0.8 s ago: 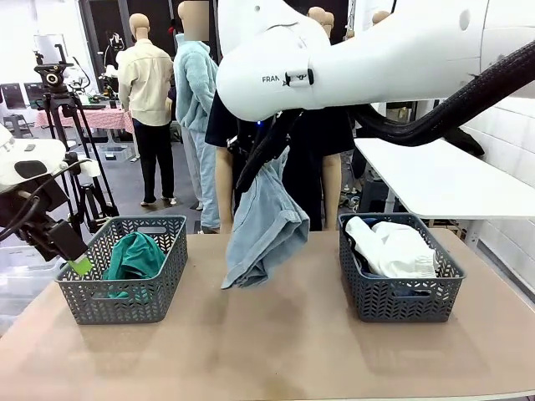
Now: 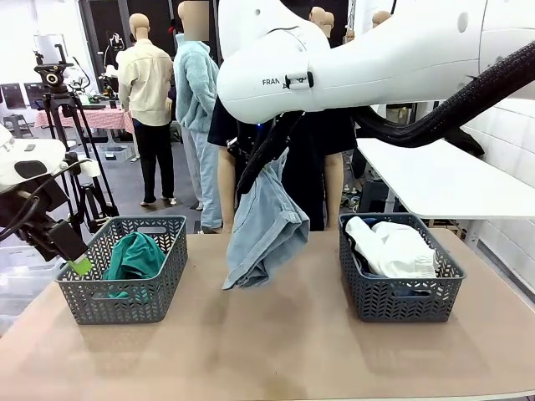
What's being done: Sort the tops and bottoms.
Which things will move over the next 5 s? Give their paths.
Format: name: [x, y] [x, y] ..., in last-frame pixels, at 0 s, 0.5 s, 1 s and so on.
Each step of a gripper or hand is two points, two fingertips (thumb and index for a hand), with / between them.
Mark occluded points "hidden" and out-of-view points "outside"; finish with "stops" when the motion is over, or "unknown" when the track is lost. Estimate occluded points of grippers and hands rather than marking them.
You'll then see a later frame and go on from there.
light blue denim shorts: [266, 225] [265, 225] [265, 225] [265, 225] [266, 225] [266, 225] [274, 194] [329, 168] [382, 150] [375, 165] [435, 213]
hand on the left: [235, 240]/[230, 250] [234, 240]/[229, 250] [233, 240]/[228, 250] [233, 240]/[228, 250] [234, 240]/[229, 250] [234, 240]/[229, 250] [241, 238]/[236, 248] [248, 236]/[243, 246] [255, 234]/[250, 244] [257, 233]/[252, 242] [259, 232]/[254, 241]
hand on the right: outside outside [415, 159]/[422, 165] [402, 152]/[406, 164] [391, 150]/[393, 167] [388, 154]/[391, 173] [389, 154]/[392, 176] outside outside outside outside
robot's right gripper: [263, 172]/[258, 173] [263, 172]/[258, 173] [263, 172]/[258, 173] [263, 172]/[258, 173] [263, 172]/[258, 173] [263, 172]/[258, 173] [268, 152]/[263, 152] [341, 86]/[335, 87] [374, 92]/[368, 93] [388, 108]/[382, 109] [431, 169]/[426, 170]

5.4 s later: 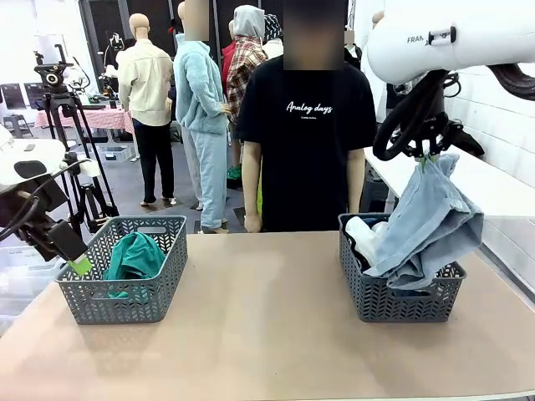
light blue denim shorts: [429, 226] [428, 222] [404, 220] [388, 234] [390, 238] [391, 245] [390, 248] [391, 247] [392, 245] [392, 242] [392, 240]
robot's right gripper: [431, 169]/[426, 170] [426, 166]/[421, 167] [403, 165]/[398, 165] [376, 204]/[372, 203] [379, 210]/[375, 209] [379, 242]/[375, 241] [376, 260]/[372, 260] [376, 258]/[372, 257] [383, 241]/[376, 240] [398, 219]/[372, 217] [404, 216]/[367, 213]

